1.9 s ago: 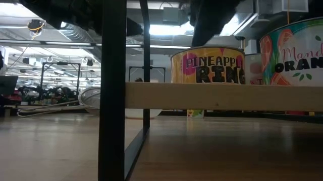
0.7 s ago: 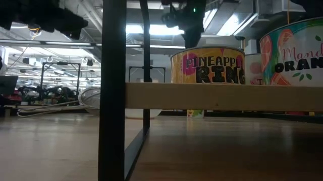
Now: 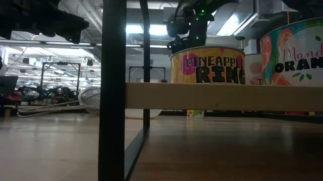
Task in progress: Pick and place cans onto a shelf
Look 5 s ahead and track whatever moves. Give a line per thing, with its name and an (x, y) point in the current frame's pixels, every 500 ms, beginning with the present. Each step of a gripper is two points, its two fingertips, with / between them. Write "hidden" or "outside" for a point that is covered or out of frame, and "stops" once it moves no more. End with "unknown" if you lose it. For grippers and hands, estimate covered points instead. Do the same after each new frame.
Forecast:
robot's right gripper: (192, 79)/(192, 79) (195, 89)/(195, 89) (193, 94)/(193, 93) (190, 91)/(190, 90) (194, 93)/(194, 93) (196, 97)/(196, 96) (195, 96)/(196, 96) (191, 94)/(191, 94) (187, 71)/(187, 71) (186, 43)/(186, 44) (183, 16)/(183, 16)

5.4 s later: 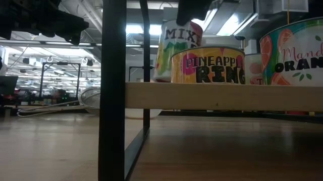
mixed fruit can: (178, 52) (189, 60) (193, 64) (192, 64) stops
wooden shelf with black frame: (212, 95) (212, 95) (209, 95) (206, 95) stops
robot's left gripper: (87, 24)/(84, 21) (87, 24)/(83, 21) (87, 24)/(83, 21) (87, 24)/(83, 21) (87, 24)/(83, 21) (87, 24)/(83, 21) (87, 24)/(83, 21) (87, 24)/(83, 21) (87, 24)/(83, 21) (90, 25)/(87, 22) (98, 25)/(96, 23)
robot's right gripper: (180, 19)/(180, 20) (187, 22)/(187, 23) (193, 38)/(193, 39) (193, 38)/(192, 40) (190, 36)/(190, 40) (190, 35)/(189, 39) (188, 14)/(187, 19) outside outside outside (270, 6)/(266, 9)

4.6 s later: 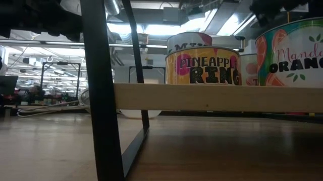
robot's left gripper: (93, 24)/(90, 22) (99, 29)/(98, 28) (98, 35)/(97, 34) (97, 43)/(95, 42) (91, 29)/(89, 28) (86, 27)/(84, 25) (87, 39)/(85, 37) (88, 42)/(86, 40) (89, 44)/(88, 43) (87, 47)/(86, 45) (86, 46)/(85, 44)
robot's right gripper: (252, 1)/(250, 4) (273, 4)/(269, 8) (280, 7)/(276, 11) (275, 18)/(271, 21) (275, 18)/(272, 21) (275, 19)/(272, 22) (273, 29)/(270, 31) (266, 40)/(263, 42) (263, 42)/(261, 43) stops

